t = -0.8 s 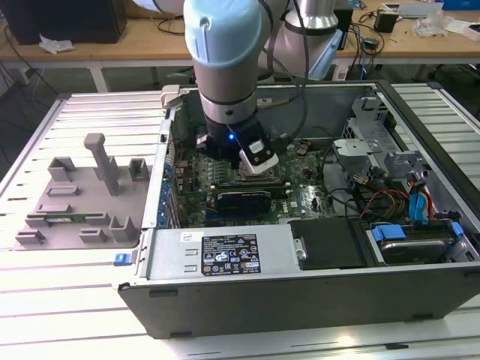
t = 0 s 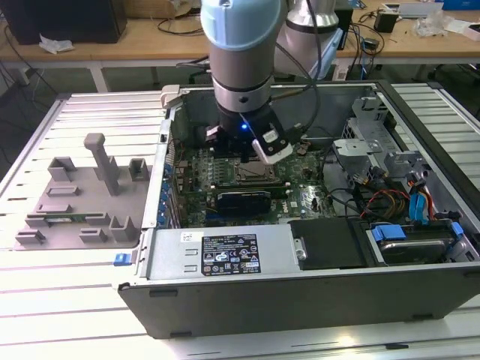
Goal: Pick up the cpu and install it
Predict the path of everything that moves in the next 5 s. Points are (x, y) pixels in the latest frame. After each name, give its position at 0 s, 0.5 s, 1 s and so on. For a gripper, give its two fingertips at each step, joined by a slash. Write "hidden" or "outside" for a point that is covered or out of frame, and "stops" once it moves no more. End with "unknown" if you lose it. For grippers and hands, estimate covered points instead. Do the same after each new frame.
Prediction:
gripper: (246, 162)/(246, 162) (256, 164)/(256, 164) (258, 171)/(258, 171) (251, 176)/(251, 176) (244, 179)/(244, 179) (243, 179)/(243, 179) (243, 182)/(243, 182) (243, 183)/(242, 183) (239, 184)/(239, 184) (235, 183)/(235, 183) (234, 181)/(233, 181)

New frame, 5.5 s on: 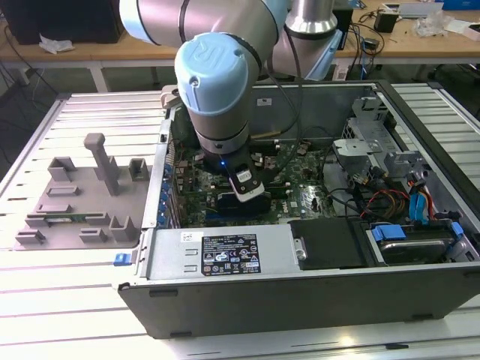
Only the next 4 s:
gripper: (234, 181)/(234, 181) (234, 180)/(234, 180) (235, 172)/(235, 172) (238, 178)/(237, 178) (243, 178)/(242, 178) (248, 174)/(248, 174) (251, 168)/(251, 168) (254, 165)/(254, 165) (255, 161)/(255, 161)

